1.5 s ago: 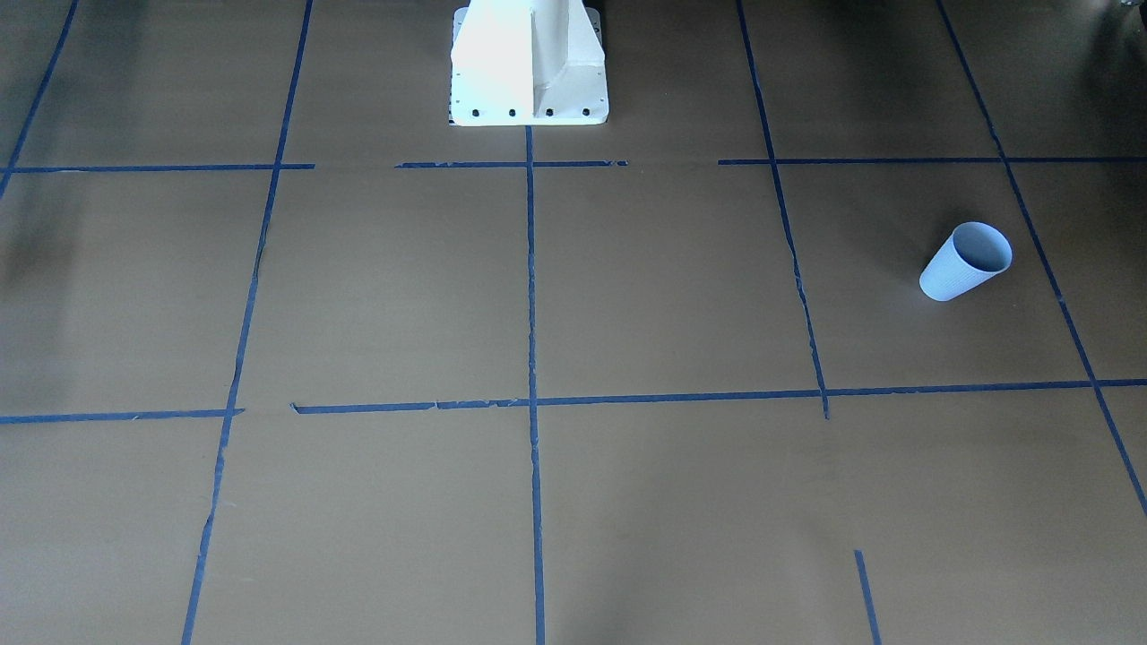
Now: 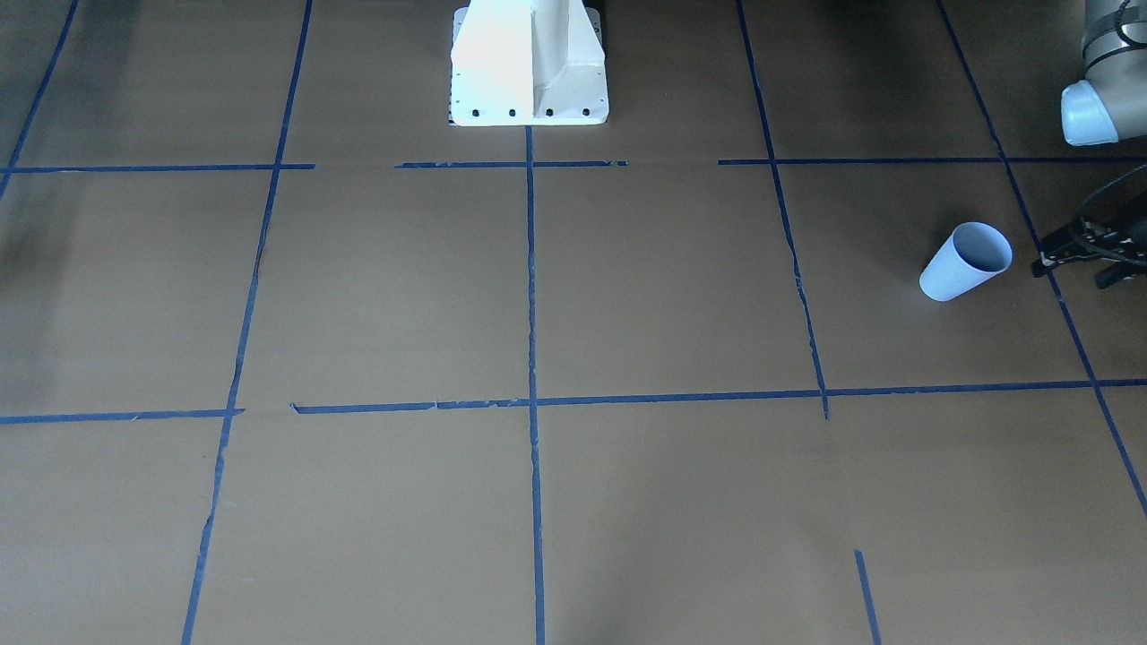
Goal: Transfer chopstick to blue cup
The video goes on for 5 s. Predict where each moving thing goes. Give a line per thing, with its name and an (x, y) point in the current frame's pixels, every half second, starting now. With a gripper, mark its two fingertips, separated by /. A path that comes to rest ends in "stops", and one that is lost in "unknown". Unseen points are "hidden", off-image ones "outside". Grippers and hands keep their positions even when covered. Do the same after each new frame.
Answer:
light blue cup: (966, 262) (966, 262) (966, 262) (951, 269) (912, 283) (763, 277) (614, 271) (539, 267) stops
robot's left gripper: (1094, 283)/(1035, 272) (1061, 270)/(1005, 258) (1036, 260)/(984, 247) (1004, 260)/(983, 255) (942, 284)/(939, 283) (779, 293)/(776, 293) (612, 272)/(609, 272) (565, 260)/(562, 260) (560, 256)/(557, 256) (568, 255)/(546, 255) (588, 236)/(526, 233)

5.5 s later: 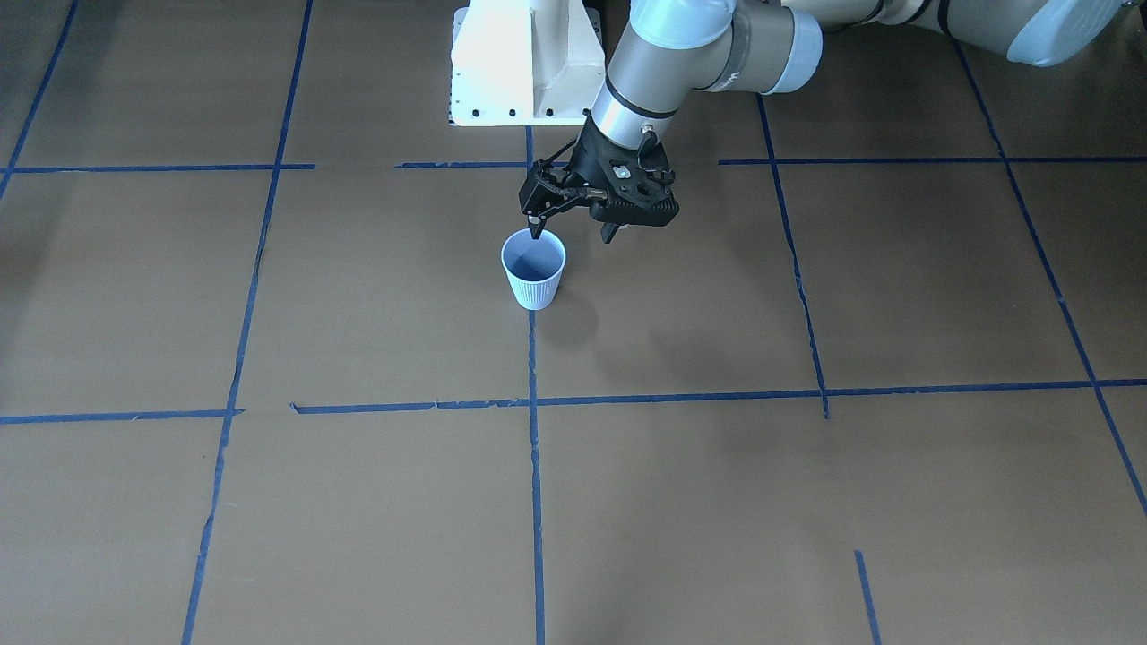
robot's left gripper: (601, 238)/(536, 234) (607, 242)/(542, 238) (617, 247)/(552, 244) (625, 244)/(561, 241) (628, 242)/(564, 239) (634, 239)/(569, 235) (640, 241)/(575, 238) (642, 242)/(578, 239) (645, 244)/(580, 241) (650, 247)/(586, 246) (670, 260)/(604, 261)
robot's right gripper: outside outside outside outside outside outside outside outside outside outside (73, 159)/(68, 159)

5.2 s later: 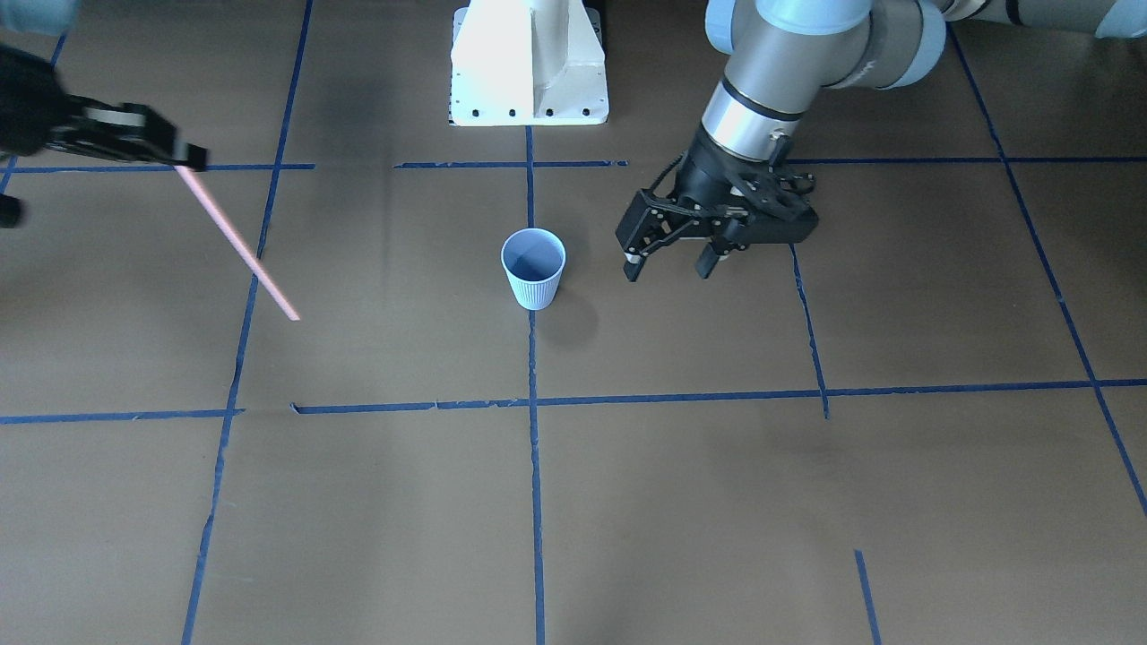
pink chopstick: (237, 240) (357, 222) (474, 205) (490, 213) (506, 222) stops
robot's left gripper: (696, 274)/(630, 276) (748, 300)/(680, 304) (747, 318)/(681, 321) (747, 326)/(682, 327) (748, 324)/(683, 326) (830, 329)/(765, 327) (997, 323)/(929, 312) outside outside outside outside
robot's right gripper: (215, 159)/(209, 160) (396, 151)/(390, 152) (449, 134)/(442, 136) (480, 145)/(473, 147) (506, 169)/(496, 170) (410, 200)/(358, 202) (110, 277)/(47, 275) outside outside outside outside

